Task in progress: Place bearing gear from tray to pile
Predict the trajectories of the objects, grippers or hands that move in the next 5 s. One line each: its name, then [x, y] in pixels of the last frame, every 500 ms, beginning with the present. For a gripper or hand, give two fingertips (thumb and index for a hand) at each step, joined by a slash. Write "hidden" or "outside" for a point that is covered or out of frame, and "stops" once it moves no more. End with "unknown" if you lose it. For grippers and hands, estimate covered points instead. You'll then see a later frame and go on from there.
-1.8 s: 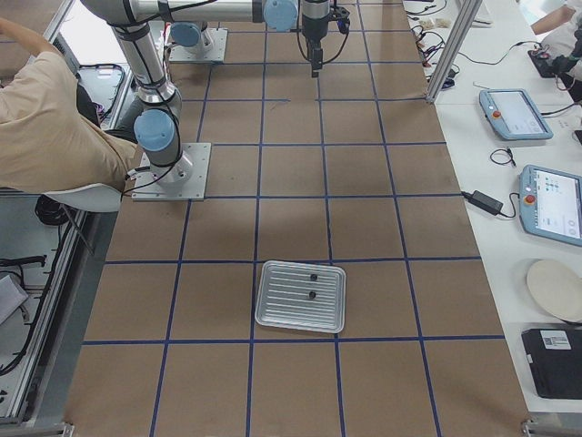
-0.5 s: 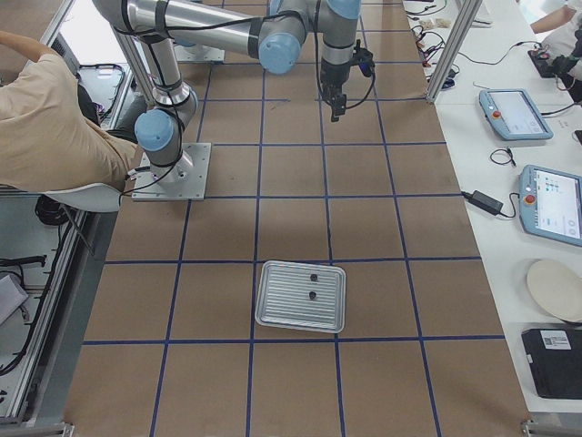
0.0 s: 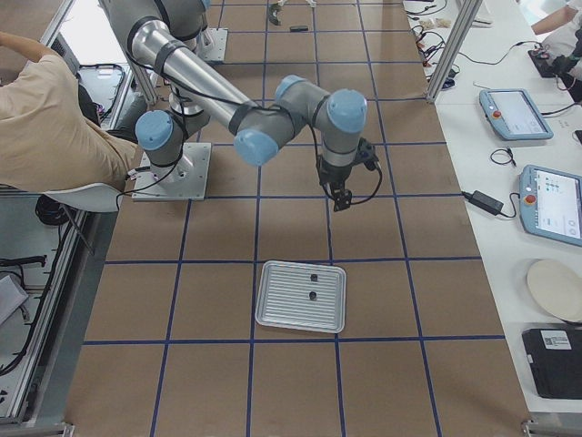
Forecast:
human hand on the left: outside [3, 47]/[0, 43] [13, 45]/[11, 40] [25, 43]/[22, 36] [35, 51]/[33, 43] [44, 63]/[44, 54] [53, 71]/[54, 61] outside outside outside outside
robot's right gripper: [324, 189]/[337, 214] [311, 262]/[328, 287] [312, 280]/[328, 304] [309, 284]/[324, 307] [310, 290]/[318, 304] [311, 291]/[316, 299] [320, 256]/[324, 263] [343, 159]/[346, 165] [326, 95]/[327, 99] [305, 83]/[305, 87] [305, 83]/[306, 94]

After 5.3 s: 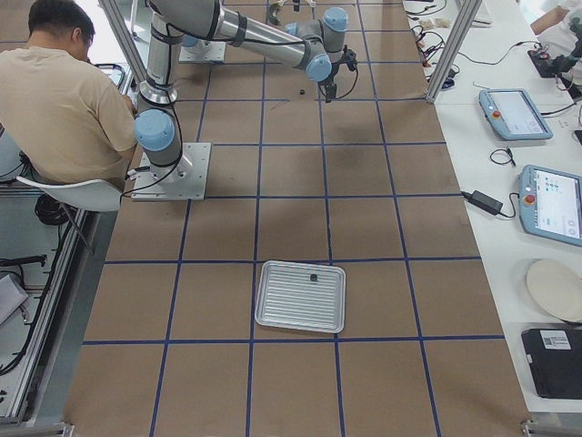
robot's left gripper: [299, 1]/[297, 12] [298, 23]/[295, 34] [302, 49]/[297, 61] [305, 67]/[300, 79] [306, 79]/[301, 90] [304, 87]/[302, 92] [308, 81]/[307, 84] [318, 42]/[317, 44] [312, 11]/[311, 13] [305, 7]/[304, 9] [303, 14]/[302, 15]
robot's right gripper: [320, 86]/[326, 101] [340, 114]/[352, 130] [333, 180]/[352, 198] [315, 254]/[338, 271] [304, 275]/[328, 289] [303, 274]/[324, 287] [305, 273]/[325, 284] [309, 275]/[321, 282] [308, 273]/[318, 280] [314, 269]/[320, 273] [334, 212]/[339, 216]

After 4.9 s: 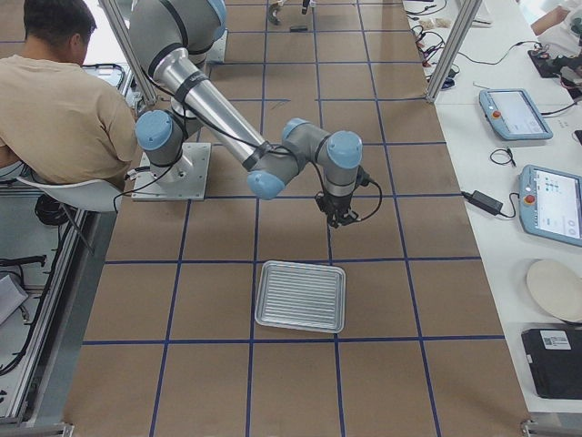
robot's left gripper: [303, 13]/[303, 15] [299, 16]/[298, 18] [296, 14]/[296, 17] [300, 8]/[298, 14] [308, 5]/[307, 12] [312, 12]/[311, 19] [311, 29]/[309, 37] [309, 51]/[306, 61] [305, 71]/[301, 82] [304, 82]/[298, 92] [302, 88]/[300, 91]
robot's right gripper: [331, 222]/[337, 226] [341, 154]/[346, 157] [327, 109]/[330, 113] [308, 90]/[309, 94] [299, 86]/[300, 90] [317, 80]/[318, 96] [329, 73]/[332, 91] [324, 55]/[329, 73] [323, 57]/[329, 76] [323, 52]/[326, 71] [324, 52]/[326, 70]

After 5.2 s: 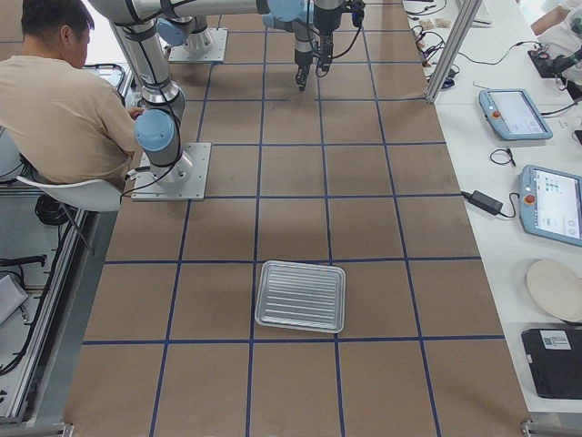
robot's left gripper: [303, 86]/[302, 89] [312, 69]/[310, 72] [319, 32]/[318, 34] [310, 13]/[309, 15] [302, 7]/[301, 9] [300, 10]/[300, 12] [300, 12]/[299, 13] [299, 11]/[298, 13] [297, 11]/[296, 12] [300, 5]/[298, 10] outside/[308, 5]

